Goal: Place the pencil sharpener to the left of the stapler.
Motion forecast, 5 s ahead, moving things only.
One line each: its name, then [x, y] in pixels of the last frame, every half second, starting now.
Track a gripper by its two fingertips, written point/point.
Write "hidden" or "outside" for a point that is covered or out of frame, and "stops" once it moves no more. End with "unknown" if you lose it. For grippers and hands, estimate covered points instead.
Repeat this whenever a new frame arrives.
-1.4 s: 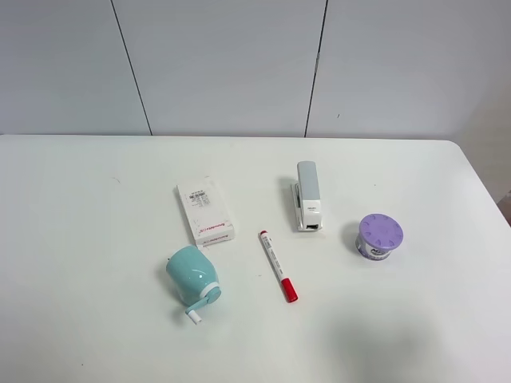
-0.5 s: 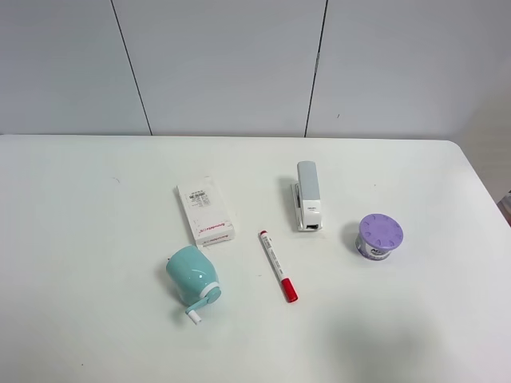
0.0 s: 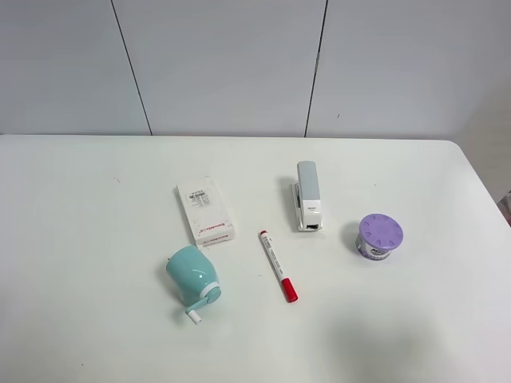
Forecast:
black robot gripper: outside outside [17, 209]/[93, 189] [66, 206]/[140, 184] [106, 231]/[182, 213] [135, 256]/[208, 235] [144, 268]/[213, 241] [153, 281]/[219, 247] [162, 291]/[225, 253] [171, 296]/[230, 258] [176, 296]/[232, 259]

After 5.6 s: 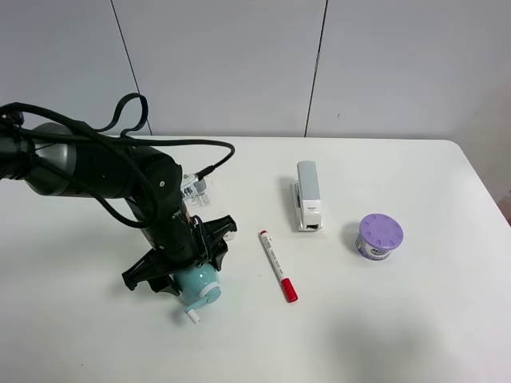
teal pencil sharpener: [195, 279] [195, 279] [174, 247] [187, 180] [221, 175] [231, 183] [241, 192] [247, 194] [252, 194] [257, 194] [261, 195]
black robot gripper: [178, 294]/[219, 270] [173, 285]/[218, 276] [148, 249]/[199, 247] [162, 185]/[211, 179] [199, 177]/[242, 177] [210, 185]/[251, 186] [222, 193]/[260, 194] [227, 195]/[265, 197] [236, 189]/[265, 201] [245, 188]/[263, 206] [250, 189]/[263, 209]

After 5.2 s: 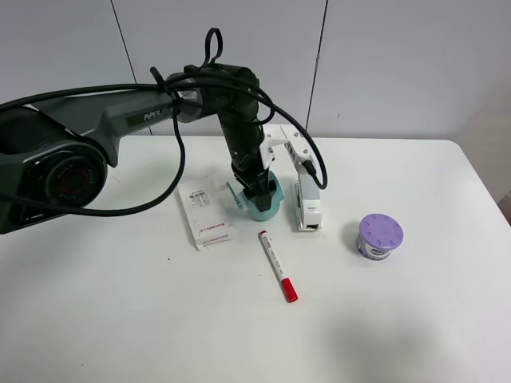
black robot gripper: [252, 190]/[264, 210] [248, 182]/[270, 215] [250, 162]/[275, 195] outside outside outside outside outside outside outside outside

